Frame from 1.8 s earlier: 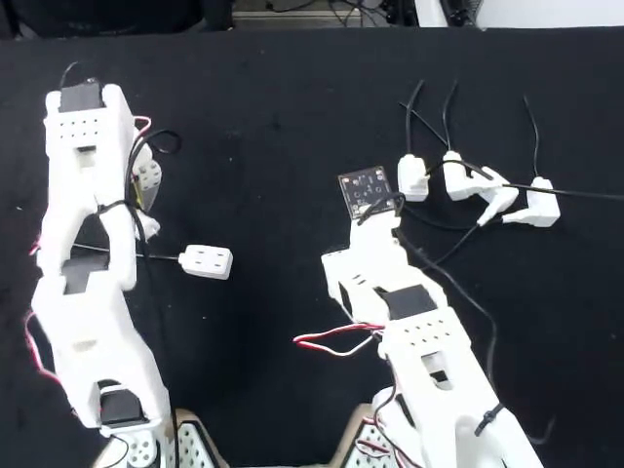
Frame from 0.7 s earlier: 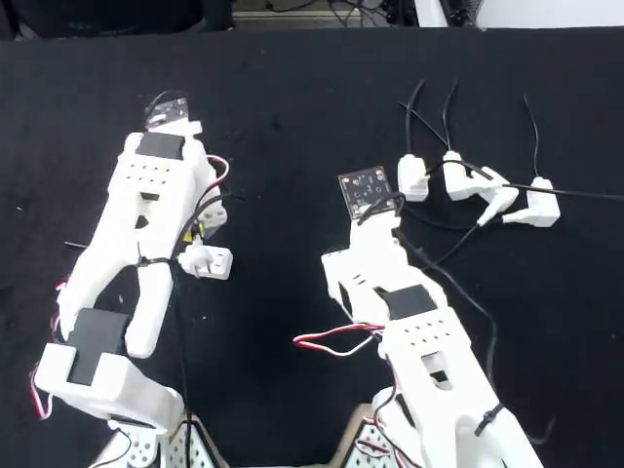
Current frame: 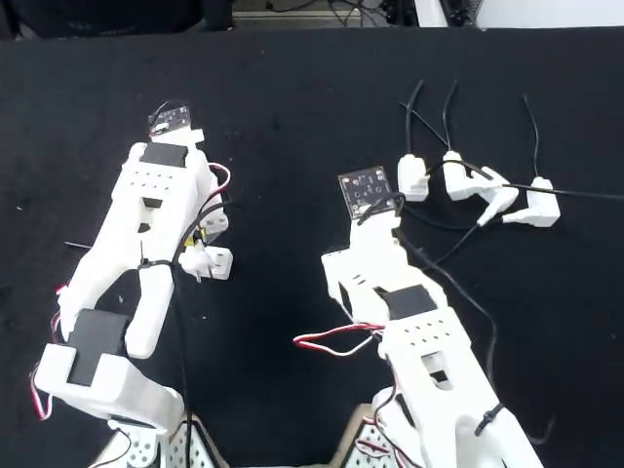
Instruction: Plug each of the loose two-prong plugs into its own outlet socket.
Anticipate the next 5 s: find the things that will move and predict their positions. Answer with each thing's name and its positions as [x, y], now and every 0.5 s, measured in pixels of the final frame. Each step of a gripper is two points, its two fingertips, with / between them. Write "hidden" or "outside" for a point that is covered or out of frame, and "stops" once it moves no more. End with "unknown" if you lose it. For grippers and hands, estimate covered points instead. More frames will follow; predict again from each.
white two-prong plug with black cord: [197, 259] [197, 259] [197, 259] [200, 260] [204, 262] [223, 271] [243, 278] [259, 280] [275, 282] [281, 283] [281, 283]
left gripper: [202, 238]/[193, 240] [202, 238]/[193, 240] [202, 238]/[193, 240] [206, 240]/[197, 241] [210, 242]/[201, 243] [228, 252]/[219, 252] [242, 252]/[232, 251] [231, 228]/[214, 226] [219, 203]/[196, 200] [176, 220]/[149, 222] [152, 242]/[123, 248]
right gripper: [351, 256]/[371, 252] [351, 256]/[371, 252] [351, 256]/[371, 252] [351, 256]/[371, 252] [351, 256]/[371, 252] [351, 256]/[371, 252] [351, 256]/[371, 252] [351, 256]/[371, 252] [351, 256]/[371, 252] [349, 258]/[369, 253] [335, 258]/[356, 251]

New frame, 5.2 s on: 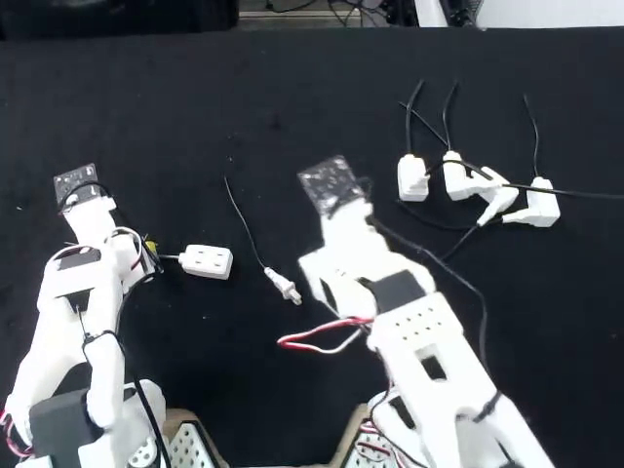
white two-prong plug with black cord: [281, 283] [281, 283] [281, 283] hidden hidden [351, 308] [342, 318] [327, 324] [311, 320] [307, 317] [301, 321]
right gripper: [327, 258]/[349, 250] [286, 268]/[311, 252] [269, 276]/[291, 259] [270, 277]/[281, 266] [308, 279]/[318, 271] [347, 303]/[357, 295] [343, 318]/[351, 308] [325, 325]/[331, 314] [308, 324]/[314, 313] [303, 323]/[309, 312] [298, 327]/[303, 315]

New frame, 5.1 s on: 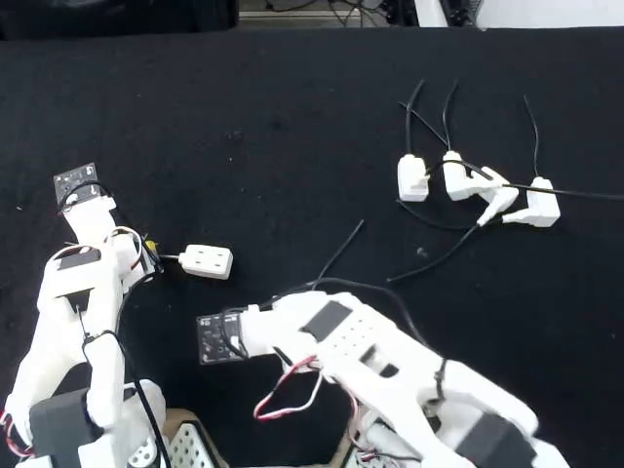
white two-prong plug with black cord: [299, 322] hidden [302, 314] [278, 302] [263, 293] [262, 293] [257, 292] [254, 291] [252, 290] [244, 287] [225, 283]
right gripper: [296, 328]/[301, 316] [294, 316]/[300, 304] [297, 315]/[303, 304] [279, 309]/[286, 299] [265, 301]/[272, 290] [265, 301]/[271, 290] [260, 300]/[266, 289] [256, 298]/[263, 288] [254, 298]/[261, 287] [245, 295]/[252, 285] [227, 292]/[234, 281]

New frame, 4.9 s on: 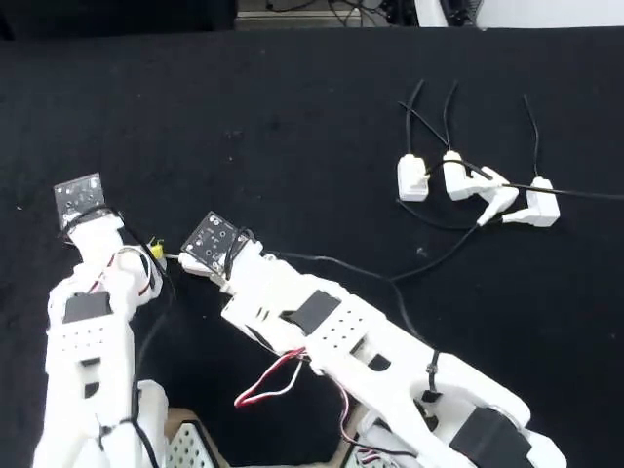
white two-prong plug with black cord: [226, 283] [219, 283] [216, 286] [221, 289] [227, 293] [227, 293] [227, 293] [227, 292] [231, 286] [239, 279] [241, 285]
left gripper: [159, 244]/[127, 247] [185, 242]/[150, 245] [206, 245]/[171, 243] [207, 243]/[170, 241] [210, 240]/[169, 239] [210, 240]/[169, 239] [210, 240]/[170, 240] [211, 240]/[170, 240] [198, 240]/[157, 242] [177, 240]/[138, 246] [177, 234]/[140, 241]
right gripper: [228, 292]/[236, 281] [221, 292]/[229, 282] [218, 295]/[226, 284] [218, 298]/[227, 286] [218, 301]/[228, 289] [218, 301]/[228, 289] [218, 301]/[228, 288] [218, 300]/[228, 287] [221, 293]/[232, 281] [229, 286]/[241, 274] [235, 293]/[245, 280]

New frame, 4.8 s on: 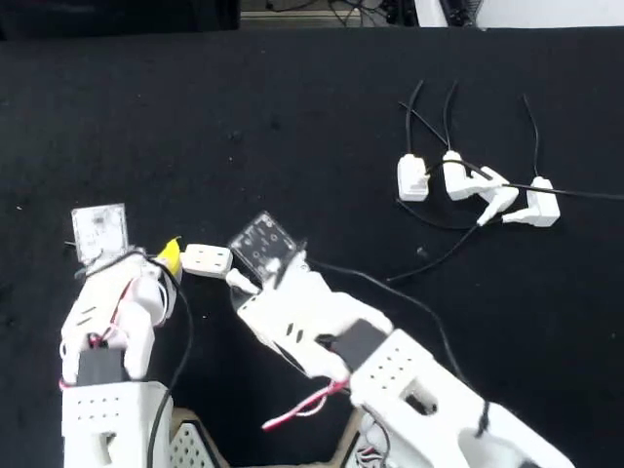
white two-prong plug with black cord: [242, 282] [240, 290] [237, 289] [245, 278] [250, 270] [251, 255] [252, 240] [286, 256] [336, 274] [369, 278] [339, 266]
white outlet socket with black cord: [205, 261] [205, 261] [205, 261] [212, 266] [215, 267] [215, 267] [215, 267] [215, 267] [227, 269] [259, 274] [259, 274]
left gripper: [175, 240]/[137, 248] [181, 225]/[146, 232] [178, 232]/[148, 241] [189, 258]/[175, 263] [190, 268]/[182, 272] [177, 276]/[168, 279] [163, 284]/[153, 287] [175, 270]/[167, 274] [206, 259]/[198, 264] [235, 262]/[228, 265] [209, 275]/[200, 278]
right gripper: [234, 290]/[245, 277] [236, 297]/[246, 286] [237, 296]/[246, 285] [245, 286]/[254, 274] [250, 279]/[258, 267] [250, 263]/[258, 251] [250, 247]/[258, 236] [286, 262]/[295, 252] [333, 280]/[343, 270] [366, 282]/[377, 273] [337, 268]/[347, 260]

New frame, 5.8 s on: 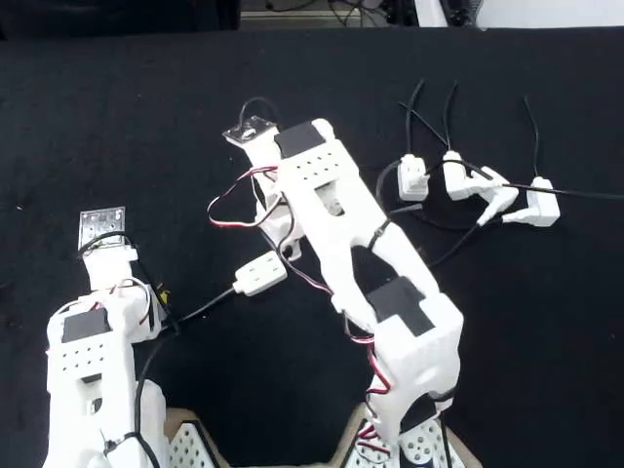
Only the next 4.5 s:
white two-prong plug with black cord: [292, 248] [272, 257] [273, 258] [274, 264] [273, 263] [271, 265] [268, 268] stops
right gripper: [289, 247]/[298, 239] [269, 255]/[279, 247] [270, 256]/[280, 248] [271, 262]/[281, 254] [270, 261]/[280, 253] [269, 265]/[277, 256] [267, 271]/[273, 260] [266, 276]/[269, 263] stops

